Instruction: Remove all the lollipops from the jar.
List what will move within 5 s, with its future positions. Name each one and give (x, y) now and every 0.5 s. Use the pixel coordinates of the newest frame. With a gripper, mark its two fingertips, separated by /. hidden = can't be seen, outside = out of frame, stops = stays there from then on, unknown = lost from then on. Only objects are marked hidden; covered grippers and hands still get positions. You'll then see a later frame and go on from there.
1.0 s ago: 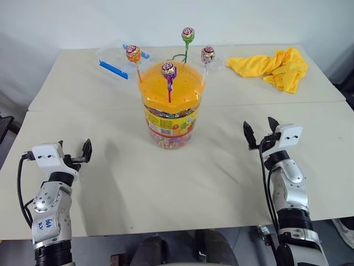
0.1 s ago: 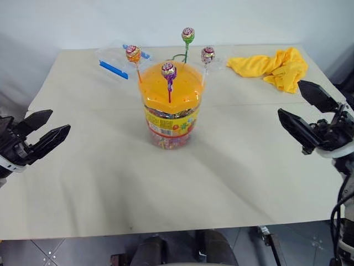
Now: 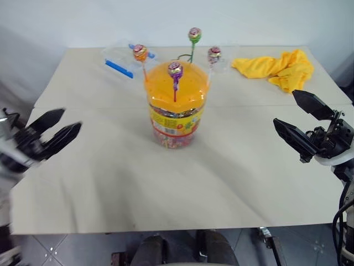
orange lollipop: (142, 59) (144, 57) (125, 55) (81, 78) (64, 161) (64, 167) (61, 170) (62, 170) stops
pink lollipop with white stick: (213, 62) (216, 61) (213, 61) (208, 62) (211, 62) (208, 62) (204, 60) (215, 64) (269, 104) (268, 156) (266, 157)
purple lollipop: (175, 78) (178, 77) (176, 78) (172, 79) (174, 78) (171, 78) (167, 78) (168, 78) (173, 79) (171, 78) (165, 78)
green lollipop: (194, 42) (197, 41) (194, 41) (189, 41) (193, 41) (190, 41) (186, 40) (187, 40) stops
left gripper: (65, 109)/(82, 122) (141, 64)/(152, 76) (131, 61)/(135, 64) (88, 83)/(91, 85) (70, 162)/(72, 164) (47, 123)/(65, 137) (93, 103)/(108, 125) (103, 109)/(116, 132) (124, 131)/(131, 161) (128, 137)/(134, 170) (118, 129)/(127, 159)
right gripper: (274, 119)/(293, 91) (260, 120)/(280, 91) (256, 118)/(276, 88) (246, 123)/(262, 92) (235, 145)/(244, 112) (254, 117)/(268, 94) (201, 89)/(215, 71) (208, 78)/(211, 75) (266, 113)/(269, 110) (261, 156)/(268, 148) (216, 131)/(220, 125)

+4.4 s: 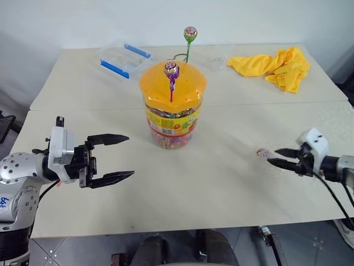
orange lollipop: (64, 168) (63, 168) (62, 169) (62, 170) (61, 171) (61, 171) (62, 170) (61, 171) (59, 172) (59, 172) (55, 176)
pink lollipop with white stick: (268, 156) (267, 157) (265, 157) (264, 157) (263, 158) (265, 159) (265, 159) (264, 158) (261, 158) (261, 158) (258, 155)
purple lollipop: (171, 78) (166, 78) (160, 79) (170, 68) (207, 43) (256, 79) (266, 131) (264, 142) (262, 142) (261, 141) (258, 139)
green lollipop: (190, 40) (189, 41) (189, 41) (187, 42) (186, 42) (187, 41) (186, 41) (185, 42) (183, 42) (191, 17) (264, 121)
left gripper: (129, 138)/(134, 172) (119, 130)/(128, 161) (109, 121)/(121, 150) (107, 118)/(120, 146) (112, 118)/(124, 147) (122, 128)/(131, 160) (124, 130)/(132, 163) (87, 112)/(102, 135) (84, 108)/(100, 130) (89, 90)/(105, 117) (129, 135)/(134, 168)
right gripper: (267, 160)/(274, 151) (222, 134)/(227, 128) (176, 109)/(179, 105) (175, 91)/(176, 88) (202, 62)/(204, 58) (252, 86)/(254, 83) (261, 139)/(268, 130) (223, 89)/(231, 77) (184, 55)/(189, 49) (187, 30)/(190, 28) (263, 126)/(265, 124)

